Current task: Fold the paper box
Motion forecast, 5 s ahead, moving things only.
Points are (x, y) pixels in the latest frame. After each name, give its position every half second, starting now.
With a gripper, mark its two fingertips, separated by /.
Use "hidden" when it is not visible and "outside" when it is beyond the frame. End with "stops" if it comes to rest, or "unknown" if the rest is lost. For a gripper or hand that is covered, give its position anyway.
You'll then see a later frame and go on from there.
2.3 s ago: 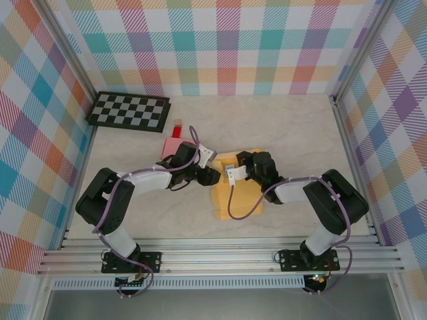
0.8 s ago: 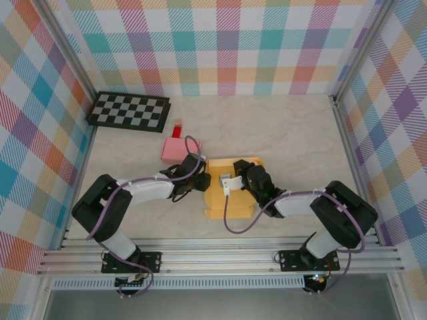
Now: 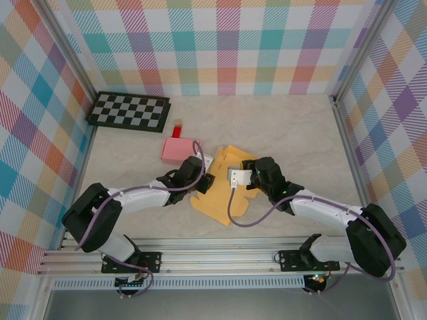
yellow paper box: (231, 184) (231, 184) (231, 184) (231, 184) (231, 184) (231, 185) (235, 188) (249, 188) (259, 183) (249, 173) (242, 169)
robot's left gripper: (204, 172)/(211, 176) (191, 164)/(200, 168) (189, 162)/(200, 166) (192, 165)/(202, 168) (193, 167)/(203, 170) (194, 168)/(204, 171) (194, 168)/(204, 172) (193, 170)/(202, 173) (195, 171)/(204, 174) stops
robot's right gripper: (241, 164)/(241, 164) (250, 129)/(257, 122) (258, 131)/(276, 145) (259, 149)/(261, 168) (254, 150)/(254, 165) (258, 158)/(257, 168) (256, 164)/(256, 164) (264, 153)/(264, 153) (272, 156)/(272, 156) (258, 138)/(259, 139) (249, 146)/(249, 146)

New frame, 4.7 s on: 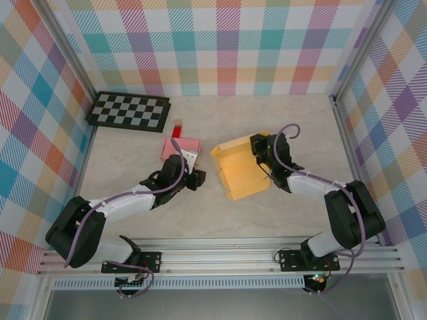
yellow paper box: (243, 165) (242, 171) (241, 172) (244, 174) (246, 176) (247, 174) (250, 172) (253, 172) (252, 173) (248, 173) (243, 175)
robot's left gripper: (195, 169)/(204, 173) (199, 173)/(208, 177) (205, 169)/(212, 174) (207, 171)/(213, 175) (212, 174)/(218, 177) (220, 177)/(225, 180) (220, 173)/(227, 176) (226, 172)/(233, 175) (225, 170)/(233, 173) (224, 168)/(230, 170) (221, 161)/(222, 162)
robot's right gripper: (251, 137)/(251, 137) (250, 149)/(250, 149) (250, 147)/(250, 147) (249, 145)/(249, 146) (247, 145)/(247, 145) (250, 148)/(250, 148) (251, 144)/(251, 144) (252, 146)/(252, 146) (253, 148)/(253, 148) (253, 147)/(253, 147) (257, 155)/(257, 155)

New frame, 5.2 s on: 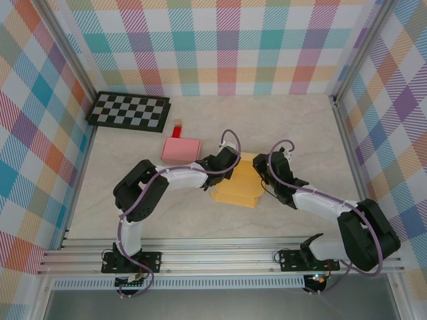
yellow paper box: (241, 177) (239, 177) (239, 177) (237, 176) (234, 174) stops
robot's left gripper: (221, 161)/(222, 161) (221, 160)/(222, 160) (221, 160)/(222, 160) (213, 163)/(220, 167) (215, 161)/(217, 162) (210, 161)/(217, 163) (206, 158)/(217, 162) (204, 157)/(215, 162) (219, 154)/(224, 156) stops
robot's right gripper: (257, 157)/(259, 160) (256, 147)/(260, 151) (255, 152)/(258, 155) (254, 152)/(256, 154) (252, 153)/(255, 155) (252, 153)/(254, 155) (253, 153)/(255, 155) (252, 152)/(255, 154) (252, 152)/(255, 154) (254, 152)/(264, 158) (251, 152)/(262, 158)

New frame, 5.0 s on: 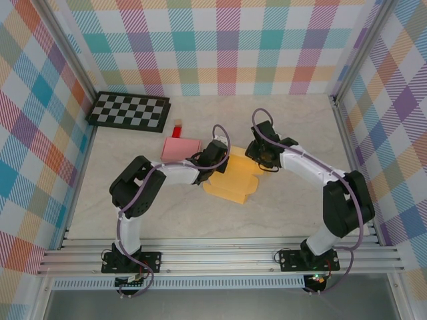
robot's left gripper: (220, 156)/(221, 156) (219, 157)/(219, 157) (216, 159)/(216, 159) (213, 159)/(214, 159) stops
robot's right gripper: (252, 152)/(262, 158) (249, 151)/(254, 155) (253, 155)/(262, 161) (258, 165)/(260, 166) (263, 164)/(263, 165) (254, 162)/(254, 163) (244, 168)/(245, 168) (249, 164)/(250, 165) (269, 143)/(282, 140) (267, 164)/(272, 151) (258, 167)/(260, 154)

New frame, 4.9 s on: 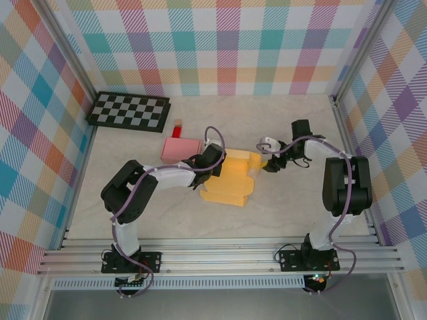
robot's left gripper: (212, 160)/(213, 160) (211, 161)/(212, 161) (211, 161)/(212, 161) (211, 162)/(211, 162) (210, 163)/(211, 163) (213, 164)/(214, 164) (214, 164)/(215, 163) (210, 162)/(211, 162) (203, 163)/(204, 163) stops
robot's right gripper: (260, 166)/(262, 153) (251, 170)/(252, 160) (246, 167)/(250, 159) (244, 163)/(251, 158) (242, 154)/(248, 152) (251, 152)/(252, 152) (250, 155)/(257, 154) (249, 153)/(260, 151) (257, 181)/(270, 183) (245, 187)/(255, 189) (244, 180)/(251, 181)

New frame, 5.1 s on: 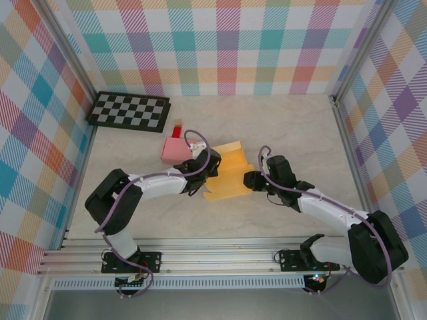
yellow paper box: (228, 171) (229, 172) (243, 161) (252, 161) (252, 171) (249, 172) (249, 172) (248, 173) (246, 176) (247, 178) (248, 180)
robot's left gripper: (207, 163)/(207, 162) (207, 163)/(209, 163) (203, 162)/(217, 159) (174, 142)/(192, 145) (163, 154)/(180, 153) (174, 163)/(188, 162) (199, 167)/(213, 165) (203, 170)/(217, 155) (224, 167)/(236, 151) (223, 174)/(236, 158) (217, 178)/(232, 161)
robot's right gripper: (244, 178)/(250, 178) (251, 177)/(252, 177) (262, 160)/(262, 160) (262, 146)/(262, 146) (246, 157)/(245, 157) (242, 142)/(242, 125) (295, 132)/(311, 132) (272, 135)/(281, 144) (260, 148)/(270, 158) (260, 149)/(270, 158) (257, 150)/(268, 159)

